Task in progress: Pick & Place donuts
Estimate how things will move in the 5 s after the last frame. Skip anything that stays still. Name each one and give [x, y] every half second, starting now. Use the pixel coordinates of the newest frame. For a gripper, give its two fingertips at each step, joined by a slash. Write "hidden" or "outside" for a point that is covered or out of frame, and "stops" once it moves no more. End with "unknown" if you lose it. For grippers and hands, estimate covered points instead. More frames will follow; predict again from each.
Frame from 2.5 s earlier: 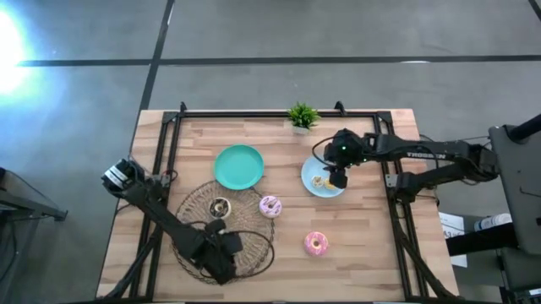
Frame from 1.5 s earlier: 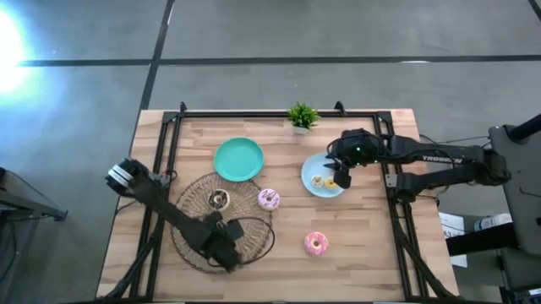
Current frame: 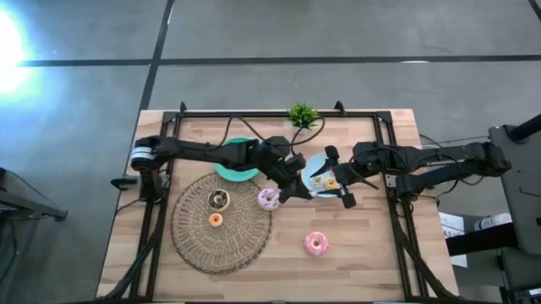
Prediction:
small blue donut: [311, 194] [313, 186] [314, 181] [316, 180] [317, 179] [319, 177] [325, 171] hidden [324, 158] [324, 158] hidden
robot's left gripper: [312, 195]/[312, 195] [309, 185]/[309, 185] [311, 185]/[311, 185] [313, 181]/[313, 181] [314, 181]/[314, 181] [314, 175]/[315, 177] [310, 172]/[312, 178] [300, 172]/[303, 180] [294, 174]/[298, 182] stops
robot's right gripper: [316, 193]/[311, 178] [321, 191]/[317, 177] [318, 189]/[314, 173] [317, 187]/[314, 175] [317, 185]/[316, 178] [319, 183]/[319, 182] [327, 168]/[327, 168] [324, 168]/[325, 165] [328, 160]/[330, 156] [330, 155]/[331, 153] [331, 153]/[332, 151]

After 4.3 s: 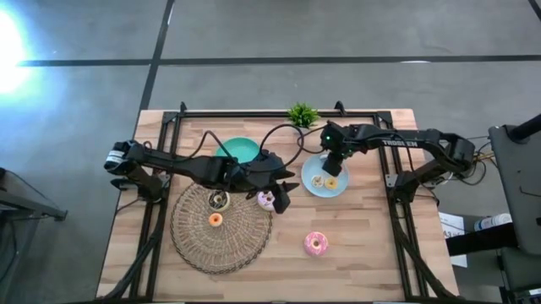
robot's right gripper: [331, 157]/[332, 154] [331, 152]/[332, 151] [330, 152]/[331, 150] [329, 154]/[329, 151] [327, 152]/[328, 148] [327, 168]/[326, 161] [325, 170]/[324, 164] [324, 168]/[324, 163] [324, 165]/[324, 162] [321, 159]/[321, 159] [328, 167]/[328, 167]

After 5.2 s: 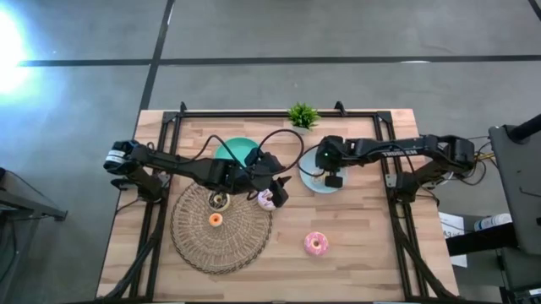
small red donut with orange underside: [216, 220] [216, 220] [216, 220] [216, 220] hidden hidden hidden hidden [220, 218] [232, 218] [275, 203]
robot's left gripper: [285, 168]/[290, 175] [285, 168]/[290, 175] [272, 176]/[277, 183] [235, 216]/[239, 223] [218, 224]/[223, 229] [218, 237]/[222, 243] [215, 225]/[220, 232] [215, 222]/[220, 228] [215, 220]/[219, 224] [232, 226]/[232, 226] [275, 205]/[275, 205]
robot's right gripper: [323, 164]/[323, 164] [321, 166]/[322, 163] [326, 158]/[327, 151] [335, 166]/[336, 159] [326, 165]/[327, 158] [325, 164]/[326, 158] [322, 161]/[323, 156] [323, 162]/[324, 157] [323, 162]/[324, 157] [318, 170]/[319, 166] [309, 190]/[306, 182]

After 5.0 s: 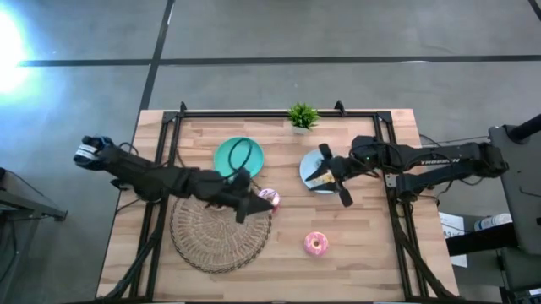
small red donut with orange underside: [274, 203] [290, 191] [293, 192] [296, 193] [298, 193] hidden hidden hidden [312, 158] stops
robot's left gripper: [274, 205]/[274, 205] [289, 192]/[289, 192] [296, 194]/[296, 194] [295, 194]/[295, 194] [296, 185]/[297, 186] [285, 175]/[289, 179] [285, 182]/[289, 186] [284, 185]/[288, 190] [281, 187]/[285, 192] [266, 207]/[269, 214] [269, 205]/[270, 213]
robot's right gripper: [309, 189]/[307, 181] [308, 195]/[302, 182] [302, 196]/[295, 184] [300, 194]/[296, 187] [301, 192]/[301, 191] [314, 171]/[314, 170] [311, 168]/[311, 167] [311, 165]/[312, 163] [314, 160]/[316, 153] [325, 163]/[325, 154] [328, 167]/[328, 158]

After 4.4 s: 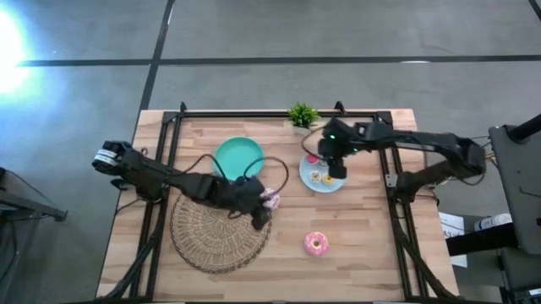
large lavender donut: [269, 199] [268, 198] [268, 196] [267, 194] [267, 193] hidden hidden hidden hidden hidden [239, 148]
robot's left gripper: [268, 202]/[272, 208] [268, 206]/[269, 214] [270, 200]/[270, 208] [271, 197]/[272, 205] [270, 194]/[270, 202] [268, 197]/[268, 201] [274, 181]/[274, 181] [243, 154]/[243, 154] [232, 149]/[232, 149] [234, 147]/[238, 148] [240, 161]/[245, 168]

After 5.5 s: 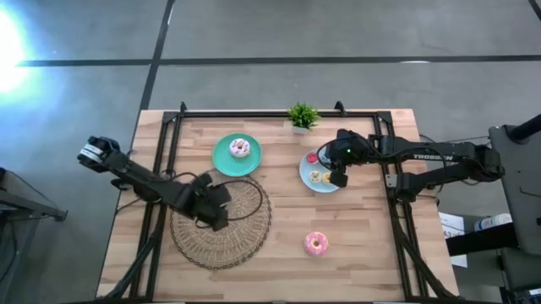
large chocolate donut: hidden [217, 196] [218, 194] [231, 185] hidden hidden hidden hidden [225, 159] stops
robot's left gripper: [223, 196]/[227, 205] [217, 200]/[220, 208] [216, 198]/[220, 205] [231, 198]/[231, 198] [226, 164]/[226, 164] [226, 160]/[227, 160] [224, 157]/[229, 163] [235, 152]/[240, 158] [237, 170]/[241, 178] [230, 187]/[233, 195] [227, 186]/[230, 193]
robot's right gripper: [323, 163]/[324, 157] [322, 162]/[324, 155] [323, 161]/[324, 154] [323, 161]/[324, 154] [323, 159]/[325, 153] [323, 159]/[325, 153] [322, 163]/[324, 157] [328, 179]/[328, 172] [327, 214]/[328, 207] [317, 235]/[318, 228] [315, 240]/[316, 233]

